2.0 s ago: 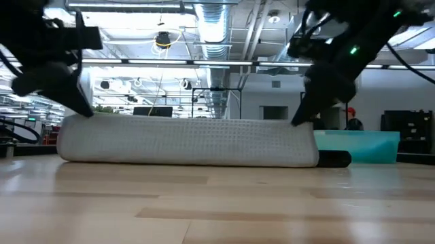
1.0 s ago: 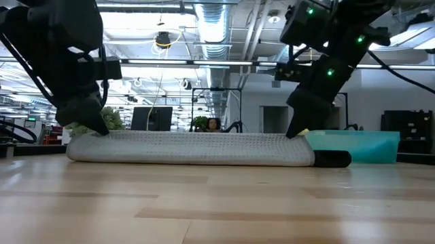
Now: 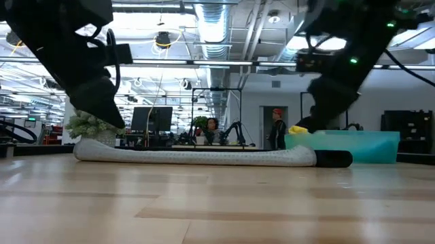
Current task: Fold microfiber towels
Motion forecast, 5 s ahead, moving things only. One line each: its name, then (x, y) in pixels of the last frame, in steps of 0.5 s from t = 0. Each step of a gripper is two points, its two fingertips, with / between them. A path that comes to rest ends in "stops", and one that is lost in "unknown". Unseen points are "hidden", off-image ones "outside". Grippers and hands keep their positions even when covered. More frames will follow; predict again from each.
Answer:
light grey waffle towel: (194, 157) (189, 157) (184, 157) (179, 157) (167, 156) (167, 157) (175, 159) (182, 160) (178, 158) (157, 150) (136, 143)
robot's left gripper: (120, 122)/(122, 127) (124, 127)/(126, 131) (110, 144)/(109, 150) (89, 151)/(91, 158) (141, 124)/(145, 126) (220, 125)/(222, 129) (273, 150)/(280, 162) (266, 180)/(270, 185) (265, 232)/(265, 233) (172, 153)/(172, 153) (133, 82)/(133, 82)
robot's right gripper: (307, 131)/(310, 129) (361, 165)/(361, 163) (351, 108)/(352, 111) (275, 134)/(279, 133) (263, 162)/(269, 161) (261, 138)/(268, 140) (288, 94)/(292, 97) (298, 86)/(301, 91) (302, 97)/(303, 101) (270, 83)/(268, 86) (258, 59)/(258, 65)

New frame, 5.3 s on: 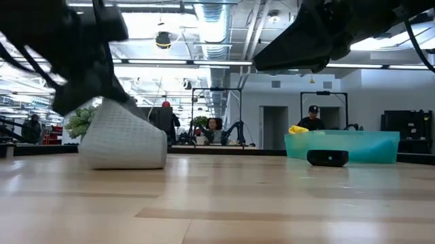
light grey waffle towel: (124, 138) (127, 143) (130, 147) (136, 151) (147, 153) (150, 154) (150, 155) (150, 156) (151, 156) stops
robot's left gripper: (127, 96)/(127, 97) (117, 135)/(117, 136) (133, 118)/(134, 121) (130, 138)/(130, 140) (143, 142)/(144, 150) (160, 115)/(162, 132) (150, 91)/(151, 98) (147, 147)/(145, 155) (143, 157)/(140, 164) (158, 93)/(159, 96) (126, 91)/(135, 91)
robot's right gripper: (255, 64)/(256, 68) (256, 66)/(257, 71) (254, 69)/(255, 73) (243, 68)/(245, 73) (224, 66)/(227, 74) (215, 72)/(220, 80) (195, 98)/(198, 102) (166, 135)/(170, 135) (170, 150)/(175, 150) (196, 117)/(199, 119) (230, 86)/(233, 94)

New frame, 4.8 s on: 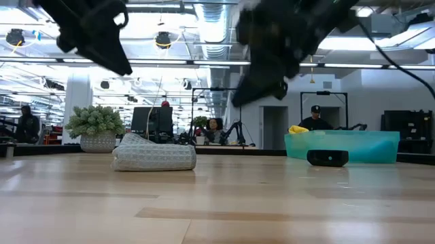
light grey waffle towel: (154, 155) (154, 155) (154, 157) (156, 157) (171, 158) (171, 155) (164, 145) (168, 129) (168, 120) stops
robot's left gripper: (126, 72)/(131, 72) (131, 116)/(142, 118) (129, 141)/(139, 141) (135, 159)/(145, 160) (153, 171)/(155, 171) (170, 145)/(170, 145) (167, 127)/(168, 126) (185, 88)/(186, 87) (189, 68)/(190, 67) (187, 68)/(187, 67) (186, 67)/(186, 66)
robot's right gripper: (234, 110)/(236, 115) (233, 80)/(237, 94) (236, 78)/(239, 92) (236, 78)/(239, 92) (237, 78)/(241, 93) (246, 69)/(248, 85) (249, 51)/(253, 68) (256, 53)/(260, 69) (245, 67)/(257, 82) (228, 108)/(239, 120) (218, 105)/(215, 123)

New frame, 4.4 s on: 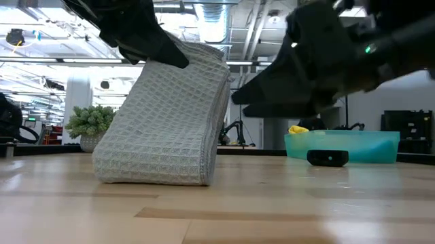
light grey waffle towel: (167, 118) (168, 117) (168, 116) (184, 103) (240, 90) (307, 103) (314, 114) (315, 113) (328, 80) (341, 47) (353, 14)
robot's left gripper: (187, 68)/(187, 67) (186, 67)/(186, 66) (187, 66)/(187, 65) (190, 63)/(190, 61) outside outside (165, 1)/outside outside outside outside outside
robot's right gripper: (235, 98)/(247, 111) (213, 110)/(215, 128) (194, 80)/(194, 99) (192, 91)/(192, 93) (252, 62)/(253, 64) (314, 89)/(315, 90) (327, 105)/(329, 106) (330, 104)/(332, 104) (330, 61)/(332, 61) (355, 51)/(357, 52) (357, 2)/(358, 4)

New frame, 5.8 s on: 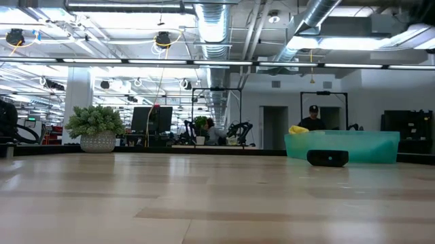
light grey waffle towel: hidden hidden hidden hidden (345, 94) (352, 101) (359, 109) (362, 118) (351, 127) (342, 133) (327, 126)
robot's right gripper: outside outside outside (257, 12)/(258, 13) (332, 69)/(333, 70) (360, 83)/(362, 83) (361, 87)/(363, 87) (359, 102)/(360, 102) (332, 119)/(335, 118) (321, 133)/(330, 131) (313, 99)/(327, 101)

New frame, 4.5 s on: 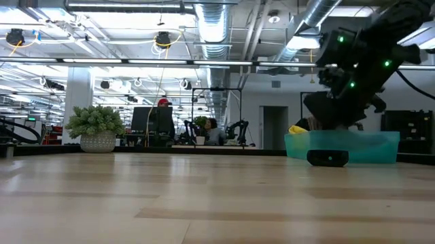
light grey waffle towel: (342, 133) (327, 126) (326, 127) (326, 128) (329, 129) (341, 131) (352, 134) (355, 134) stops
teal plastic bin: (343, 146) (343, 146) (343, 146) (343, 146) (343, 146) (347, 147) (350, 147) stops
robot's right gripper: (321, 133)/(330, 131) (313, 99)/(327, 101) (342, 119)/(358, 118) (350, 128)/(370, 128) (345, 148)/(364, 148) (353, 148)/(355, 148) (383, 139)/(386, 138) (378, 135)/(387, 133) (372, 126)/(385, 124) (341, 124)/(348, 126) (340, 144)/(346, 144)

